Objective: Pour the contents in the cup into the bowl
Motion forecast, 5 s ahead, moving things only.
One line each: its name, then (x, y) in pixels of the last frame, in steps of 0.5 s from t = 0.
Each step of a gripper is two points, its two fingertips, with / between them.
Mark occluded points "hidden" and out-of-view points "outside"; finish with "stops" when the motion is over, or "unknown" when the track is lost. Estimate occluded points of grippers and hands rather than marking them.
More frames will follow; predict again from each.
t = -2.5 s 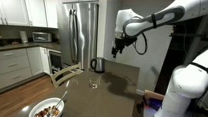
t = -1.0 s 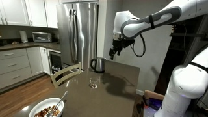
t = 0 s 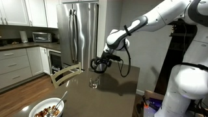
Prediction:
clear glass cup: (94, 83) (94, 83) (94, 83) (94, 83) (94, 83) (94, 83) (93, 82) (91, 81) (88, 79) (80, 77) (72, 77)
gripper: (105, 70)/(96, 69) (104, 75)/(95, 75) (100, 76)/(92, 78) (101, 76)/(93, 77) (103, 75)/(96, 76) (103, 78)/(96, 79) (100, 80)/(97, 80) (97, 80)/(96, 80) (93, 75)/(92, 76) (86, 71)/(86, 71) (76, 73)/(76, 73)

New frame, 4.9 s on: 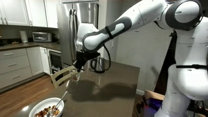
clear glass cup: (75, 76) (64, 81) (56, 83) (52, 85) (48, 88) (47, 89) (49, 90) (51, 91) (50, 92) (47, 94) (42, 89)
gripper: (79, 71)/(79, 72) (68, 76)/(68, 77) (60, 78)/(59, 78) (51, 81)/(51, 82) (51, 83)/(50, 84) (47, 83)/(47, 84) (49, 87)/(49, 88) (56, 83)/(56, 84) (55, 86)/(54, 87) (53, 87)/(53, 88) (47, 86)/(46, 87)

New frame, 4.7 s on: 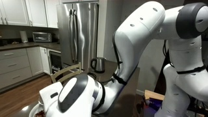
clear glass cup: (45, 96) (41, 87) (41, 84) (41, 79) (43, 74) (44, 77) (43, 78) (40, 76) (39, 73) (39, 70) (38, 74)
gripper: (50, 89)/(50, 90) (47, 82)/(46, 83) (47, 79)/(47, 80) (47, 74)/(47, 75) (49, 70)/(48, 71) (49, 73)/(49, 73) (49, 75)/(48, 76) (45, 74)/(44, 74) (44, 70)/(43, 71) (44, 66)/(43, 66) (43, 72)/(42, 72)

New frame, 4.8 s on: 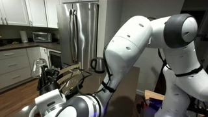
clear glass cup: (39, 68) (38, 83) (38, 75) (38, 78) (41, 86) (51, 87) (61, 82) (72, 80) (82, 82) (87, 86) (87, 88)
gripper: (44, 66)/(44, 67) (42, 80)/(41, 81) (44, 71)/(44, 72) (45, 68)/(44, 69) (44, 82)/(44, 83) (55, 81)/(55, 82) (65, 76)/(65, 77) (75, 77)/(75, 77) (88, 80)/(87, 80) (91, 84)/(90, 84) (91, 85)/(89, 85)

